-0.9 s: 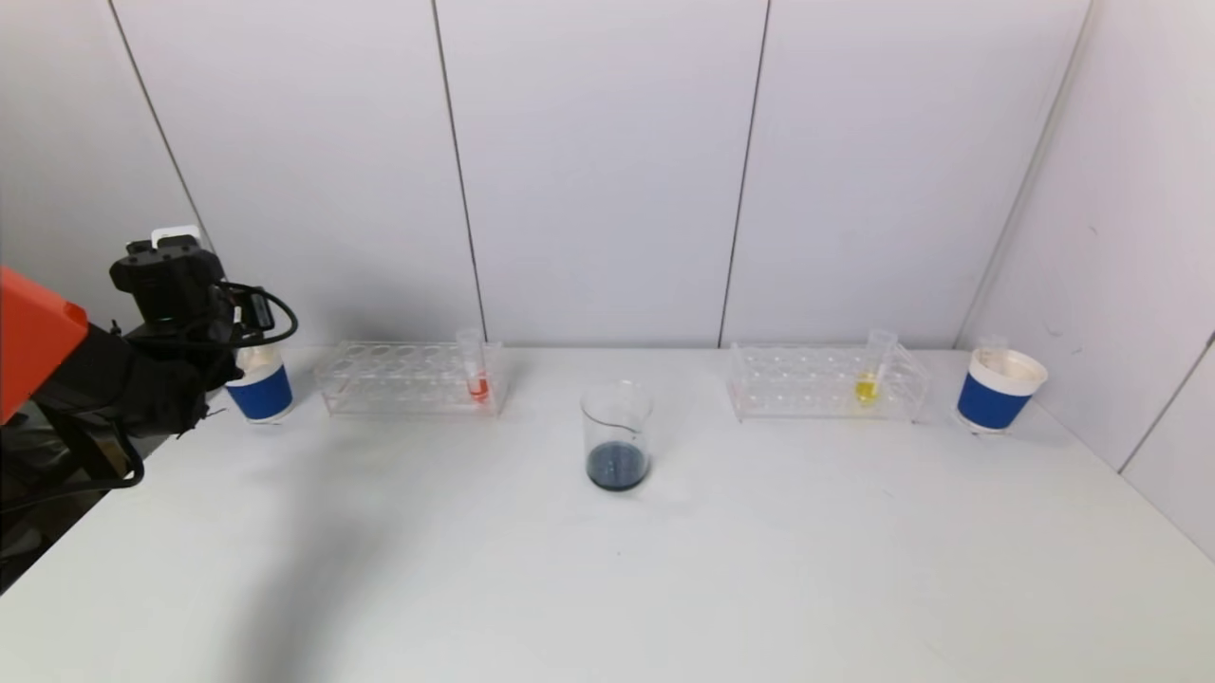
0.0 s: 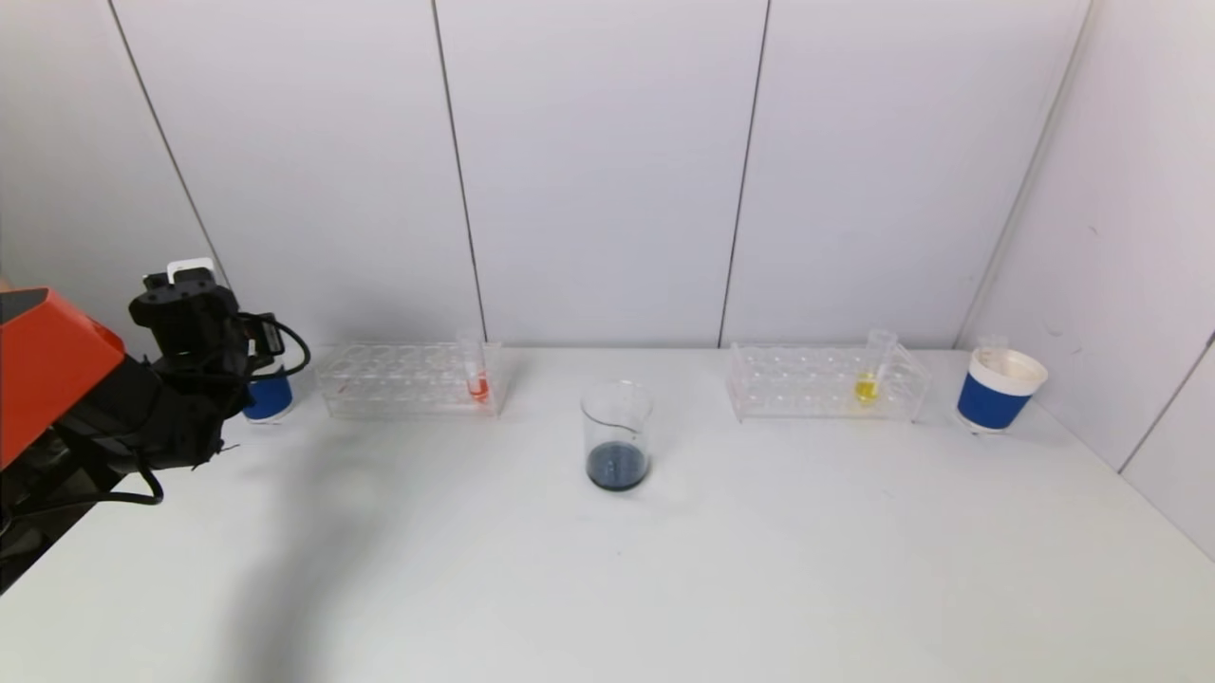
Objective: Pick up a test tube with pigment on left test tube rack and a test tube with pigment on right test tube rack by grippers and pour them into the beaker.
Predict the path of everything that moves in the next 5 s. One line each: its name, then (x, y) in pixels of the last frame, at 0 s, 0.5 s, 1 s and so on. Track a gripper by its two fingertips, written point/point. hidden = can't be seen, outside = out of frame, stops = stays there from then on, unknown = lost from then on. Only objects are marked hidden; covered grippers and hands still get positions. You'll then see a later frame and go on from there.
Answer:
robot's left gripper: (219, 317)/(237, 313) (220, 319)/(238, 315) (216, 316)/(235, 312) (193, 321)/(253, 307) (179, 324)/(264, 304) (180, 321)/(265, 301) (176, 303)/(264, 286) (171, 273)/(263, 256) (190, 230)/(289, 217) (163, 204)/(280, 191) outside/(145, 189)

